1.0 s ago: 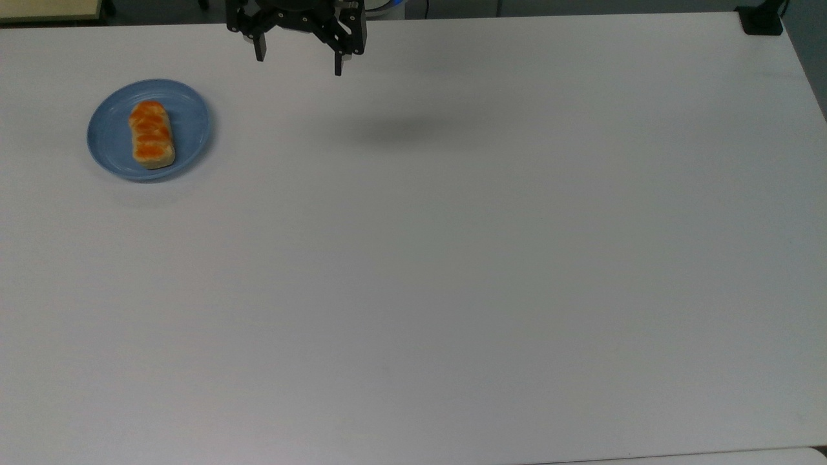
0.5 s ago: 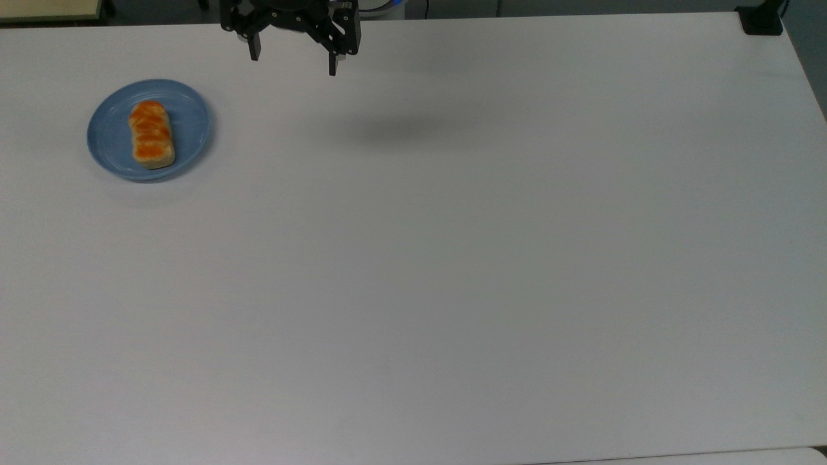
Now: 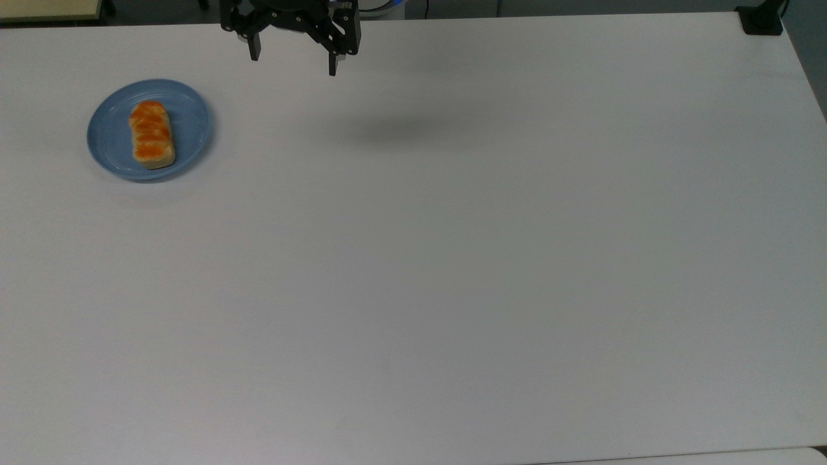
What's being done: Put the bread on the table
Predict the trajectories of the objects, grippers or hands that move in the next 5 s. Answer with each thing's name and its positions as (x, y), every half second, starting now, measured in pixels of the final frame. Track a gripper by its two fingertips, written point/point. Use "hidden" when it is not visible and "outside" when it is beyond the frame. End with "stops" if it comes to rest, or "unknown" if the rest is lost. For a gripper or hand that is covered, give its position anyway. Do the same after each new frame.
golden bread roll: (151, 134) (151, 134) (151, 134) (151, 134) (151, 134) (153, 135) (154, 129) (230, 156) (338, 194) (360, 205) (360, 205)
gripper: (259, 56)/(329, 69) (192, 50)/(263, 60) (123, 69)/(188, 77) (105, 103)/(162, 111) (124, 129)/(178, 130) (142, 135)/(172, 134) (136, 124)/(154, 123) (219, 152)/(240, 153) (328, 184)/(349, 186) (333, 198)/(383, 202) (310, 143)/(373, 153)

